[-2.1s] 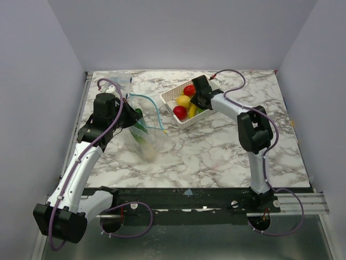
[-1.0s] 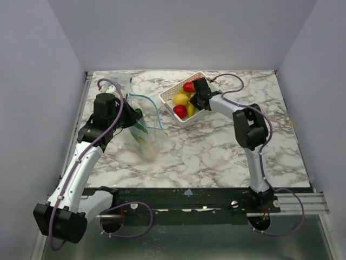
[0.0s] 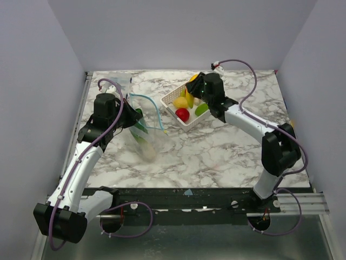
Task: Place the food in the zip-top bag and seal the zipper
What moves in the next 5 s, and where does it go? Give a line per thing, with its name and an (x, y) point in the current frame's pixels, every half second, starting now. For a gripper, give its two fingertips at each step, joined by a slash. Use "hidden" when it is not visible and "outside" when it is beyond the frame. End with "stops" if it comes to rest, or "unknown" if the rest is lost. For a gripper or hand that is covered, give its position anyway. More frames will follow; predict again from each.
yellow banana: (190, 90) (162, 83) (148, 99) hidden (154, 137) stops
robot's right gripper: (187, 85)/(191, 86) (155, 81)/(160, 81) (142, 99)/(148, 98) (142, 108)/(154, 106) (140, 112)/(153, 109) (168, 82)/(183, 83) (179, 88)/(191, 91) (177, 107)/(188, 109) (177, 110)/(190, 113) (179, 115)/(191, 116) (181, 111)/(192, 112)

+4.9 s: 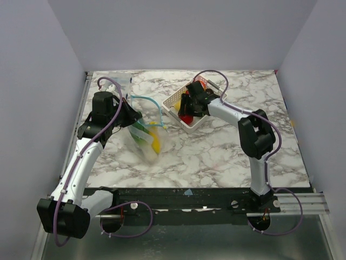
red apple: (186, 117) (187, 100) (158, 96) (148, 106) (149, 113) (152, 123) (152, 126) (154, 140) (154, 146) stops
robot's right gripper: (181, 114)/(191, 115) (182, 95)/(193, 96) (152, 90)/(162, 88) (142, 103)/(152, 101) (140, 108)/(151, 107) (137, 110)/(152, 108) (139, 110)/(146, 108) (144, 123)/(150, 121) (150, 108)/(161, 104) (176, 90)/(192, 90) (182, 94)/(198, 98)

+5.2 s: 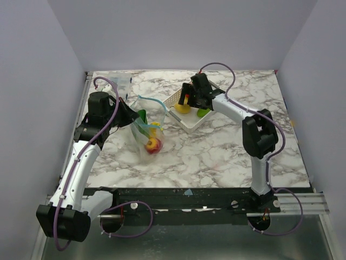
clear zip-top bag: (148, 129) (148, 129) (148, 129) (147, 129) (147, 129) (147, 129) (147, 129) (144, 131) (141, 133) stops
yellow banana: (154, 135) (154, 135) (154, 135) (154, 135) (154, 134) (154, 134) (154, 134) (151, 136) (146, 138) stops
red apple: (154, 146) (154, 146) (153, 145) (153, 145) (153, 145) (153, 145) (153, 145) (149, 148) (142, 149) stops
yellow pear: (183, 107) (183, 107) (184, 103) (176, 95) (157, 96) (151, 109) (150, 128) (148, 132) (145, 134) stops
green and white leafy vegetable: (143, 135) (143, 135) (143, 135) (143, 135) (143, 135) (142, 135) (142, 135) (137, 137) (130, 139) stops
robot's right gripper: (180, 102)/(196, 106) (177, 105)/(192, 108) (183, 109)/(190, 110) (177, 91)/(187, 91) (155, 99)/(166, 96) (143, 112)/(158, 106) (143, 115)/(160, 108) (144, 113)/(145, 113) (144, 111)/(146, 111) (179, 84)/(194, 84) (187, 101)/(202, 94)

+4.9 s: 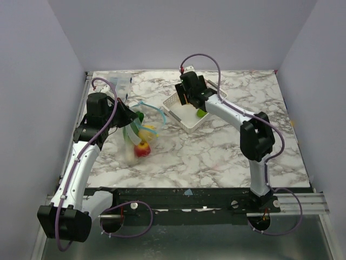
garlic bulb: hidden hidden hidden hidden hidden (178, 103) (159, 111) (151, 121) stops
red-orange mango: hidden (195, 92) hidden hidden hidden (196, 104) (196, 104) hidden (196, 104) stops
robot's right gripper: (186, 97)/(201, 92) (192, 101)/(205, 95) (192, 102)/(201, 97) (194, 101)/(199, 99) (191, 95)/(197, 93) (175, 99)/(179, 98) (152, 103)/(156, 102) (141, 112)/(151, 110) (160, 97)/(174, 95) (189, 89)/(202, 91) (189, 98)/(200, 100)

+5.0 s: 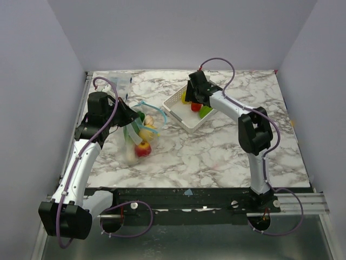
clear zip-top bag: (142, 132) (142, 132) (142, 132) (142, 132) (142, 132) (142, 132) (142, 132) (144, 131) (146, 130) (148, 126) (154, 123)
yellow banana: (148, 138) (148, 138) (148, 138) (148, 138) (148, 138) (148, 138) (149, 138) (152, 137) (153, 135) (155, 132) (164, 128)
red apple: (143, 149) (143, 149) (143, 149) (143, 149) (143, 149) (143, 149) (143, 148) (145, 148) (146, 148) (153, 144) (168, 137)
yellow pear: (146, 134) (146, 134) (146, 134) (146, 134) (146, 134) (146, 134) (147, 134) (149, 134) (151, 133) (153, 129) (159, 125)
garlic bulb: (149, 120) (149, 120) (149, 120) (149, 120) (149, 120) (149, 120) hidden hidden hidden (152, 117) (153, 113)
red-orange mango: (196, 104) (197, 104) (198, 105) (192, 96) (173, 94) (150, 108) (146, 117) (148, 120) (148, 119) (146, 118) (144, 119)
green and white leafy vegetable: (132, 138) (132, 138) (132, 138) (132, 138) (132, 138) (132, 138) (132, 137) (134, 136) (136, 134) (141, 130) (152, 121)
robot's left gripper: (139, 114)/(139, 114) (139, 114)/(139, 114) (139, 114)/(139, 114) (139, 114)/(139, 114) (139, 114)/(139, 114) (139, 114)/(139, 114) (139, 114)/(139, 114) (141, 114)/(141, 114) (141, 114)/(141, 114) (140, 115)/(140, 115) (140, 126)/(140, 126)
robot's right gripper: (189, 98)/(200, 100) (192, 103)/(202, 104) (195, 105)/(203, 105) (192, 96)/(200, 97) (172, 97)/(177, 97) (150, 112)/(154, 112) (145, 120)/(149, 121) (146, 118)/(157, 117) (164, 117)/(175, 116) (156, 108)/(156, 108) (159, 114)/(159, 114)

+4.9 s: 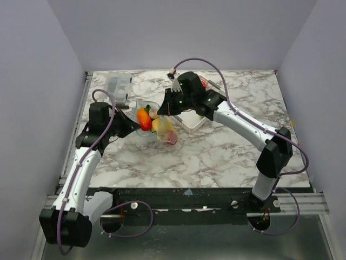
clear zip-top bag: (154, 123) (151, 121) (148, 117) (147, 114) (151, 118) (152, 121) (148, 123) stops
yellow banana: (164, 128) (161, 127) (157, 124) (155, 122) (164, 123) (166, 125) (159, 126) stops
red apple: (170, 138) (163, 136) (158, 134) (157, 133) (164, 135) (167, 137) (164, 137) stops
yellow pear: (159, 126) (157, 124) (154, 119) (152, 117) (157, 120) (158, 123) (154, 123) (152, 123) stops
garlic bulb: (154, 113) (153, 110) (149, 106) (147, 105) hidden hidden (145, 113) (145, 113) stops
red-orange mango: (144, 120) (145, 118) (141, 113) (139, 111) (142, 113) (142, 116) (139, 116) (137, 117) stops
green and white leafy vegetable: (153, 121) (150, 120) (145, 117) (143, 115) (151, 119) (153, 125) (150, 130) (149, 131) stops
robot's left gripper: (140, 125)/(140, 125) (136, 115)/(136, 115) (137, 116)/(137, 116) (138, 123)/(138, 123) (137, 113)/(137, 113) (139, 118)/(139, 118) (137, 119)/(137, 119) (135, 119)/(135, 119) (132, 120)/(132, 120) stops
robot's right gripper: (158, 113)/(158, 113) (157, 103)/(157, 103) (153, 102)/(153, 102) (154, 106)/(154, 106) (150, 104)/(150, 104) (150, 108)/(151, 108) (148, 99)/(156, 97) (172, 90)/(186, 89) (205, 85)/(217, 89) (209, 94)/(220, 98) (205, 91)/(217, 94)

